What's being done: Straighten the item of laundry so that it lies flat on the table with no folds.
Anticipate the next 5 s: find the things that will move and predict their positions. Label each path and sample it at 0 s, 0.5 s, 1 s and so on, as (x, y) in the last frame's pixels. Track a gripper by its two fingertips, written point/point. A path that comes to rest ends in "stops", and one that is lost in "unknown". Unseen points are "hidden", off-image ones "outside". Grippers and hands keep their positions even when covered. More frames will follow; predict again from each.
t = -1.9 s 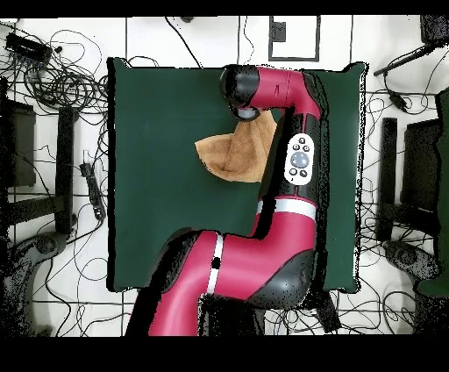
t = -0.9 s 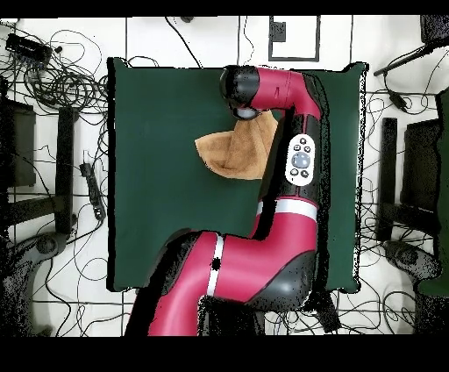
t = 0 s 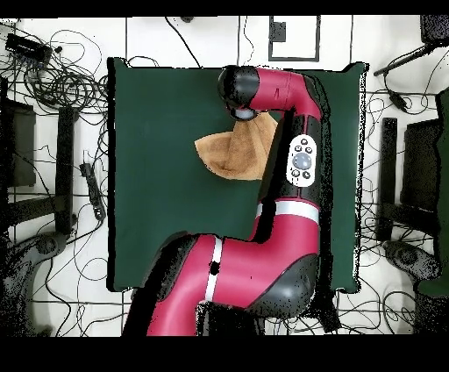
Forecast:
gripper: (248, 104)/(248, 104) (247, 103)/(247, 103) (247, 104)/(247, 104) (248, 104)/(248, 104) (248, 104)/(248, 104) (248, 103)/(248, 103) (248, 104)/(248, 104) (245, 107)/(245, 107) (243, 108)/(243, 108) (243, 109)/(243, 109) (243, 112)/(243, 112)

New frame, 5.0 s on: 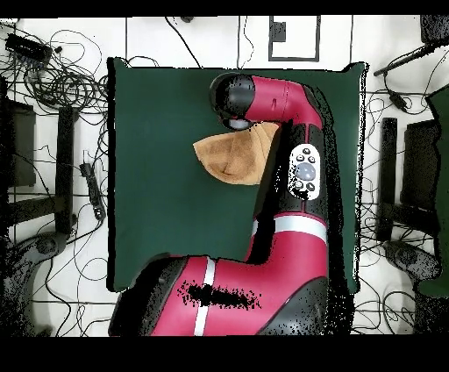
tan towel: (244, 156) (244, 160) (245, 164) (246, 166) stops
gripper: (243, 112)/(243, 112) (244, 121)/(244, 121) (250, 123)/(250, 123) (256, 122)/(256, 122) (256, 122)/(256, 122) (257, 121)/(257, 121) (259, 123)/(259, 123) (266, 124)/(266, 124) (273, 128)/(273, 128) stops

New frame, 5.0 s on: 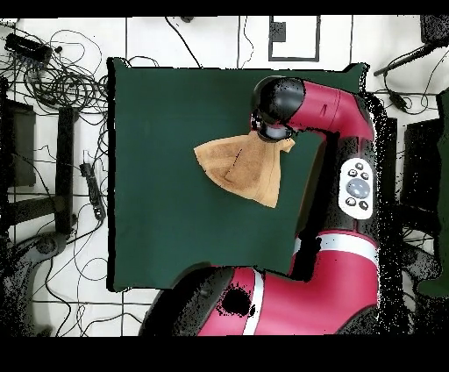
tan towel: (248, 165) (249, 164) (253, 160) (257, 156) (261, 153) (265, 152) (268, 152) stops
gripper: (273, 128)/(273, 128) (275, 129)/(275, 129) (285, 128)/(285, 128) (290, 126)/(290, 126) (294, 125)/(294, 125) (304, 129)/(304, 129) (311, 136)/(311, 136) (311, 137)/(311, 137) (310, 139)/(310, 139) stops

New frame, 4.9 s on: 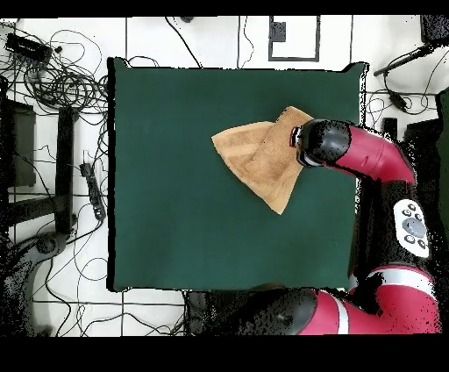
gripper: (308, 139)/(308, 139) (305, 139)/(310, 140) (299, 140)/(313, 142) (291, 150)/(304, 152) (281, 152)/(294, 154) (264, 151)/(277, 153) (259, 154)/(273, 154) stops

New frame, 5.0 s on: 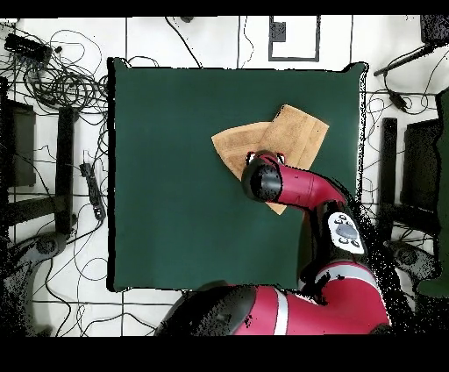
gripper: (260, 153)/(273, 154) (261, 157)/(275, 158) (264, 164)/(279, 166) (265, 165)/(279, 167) (262, 170)/(276, 171) (260, 172)/(273, 173) (260, 168)/(273, 169) (260, 165)/(273, 166) stops

